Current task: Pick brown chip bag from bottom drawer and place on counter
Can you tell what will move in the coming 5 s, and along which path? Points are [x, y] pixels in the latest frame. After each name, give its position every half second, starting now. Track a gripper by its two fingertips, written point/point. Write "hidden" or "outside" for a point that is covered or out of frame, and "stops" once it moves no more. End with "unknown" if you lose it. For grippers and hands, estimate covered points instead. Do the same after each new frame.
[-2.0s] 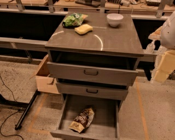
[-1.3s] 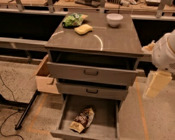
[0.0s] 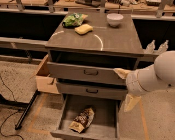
robot gripper: [113, 69]/[125, 111] [111, 72]/[123, 112] [104, 79]/[119, 115] [94, 88]/[113, 119] [91, 91]/[110, 120] [87, 93]/[106, 117] [85, 96]/[103, 117] [85, 100]/[101, 119] [84, 101]/[100, 120] [82, 103]/[97, 121] [79, 105]/[95, 122]

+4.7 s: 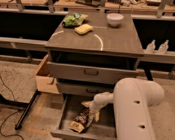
brown chip bag: [83, 120] [83, 120] [83, 120] [82, 120] [82, 120] [84, 118] [90, 116] [97, 118] [102, 120] [102, 118] [103, 115]
robot gripper: [81, 103]/[97, 121] [78, 106]/[94, 123] [75, 109]/[91, 125] [76, 112]/[89, 125] [81, 115]/[86, 121] [84, 113]/[89, 119] [90, 111]/[94, 119] [96, 113]/[101, 121] [100, 114]/[105, 122] [100, 113]/[105, 121] [100, 110]/[104, 118]

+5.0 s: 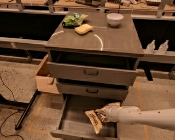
brown chip bag: [103, 115] [101, 115] [100, 115] [98, 112] [96, 104] [98, 91] [99, 71] [99, 50] [100, 36] [110, 31] [116, 22]
robot gripper: [100, 110]/[104, 118] [97, 111]/[103, 118] [95, 111]/[101, 118] [92, 108]/[99, 116] [89, 100]/[96, 109] [90, 88]/[97, 96] [89, 68]/[98, 77] [89, 48]/[98, 57] [90, 34]/[99, 43] [100, 29]/[108, 38] [107, 20]/[114, 30]

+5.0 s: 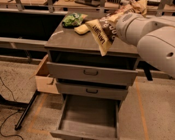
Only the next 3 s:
brown chip bag: [116, 22] [112, 20] [107, 20] [103, 19] [99, 20] [96, 28] [94, 31]
robot gripper: [107, 20]/[114, 30] [105, 17]/[111, 27] [100, 17]/[106, 25] [97, 16]/[103, 24] [94, 16]/[100, 24] [92, 12]/[105, 30] [94, 7]/[110, 30]

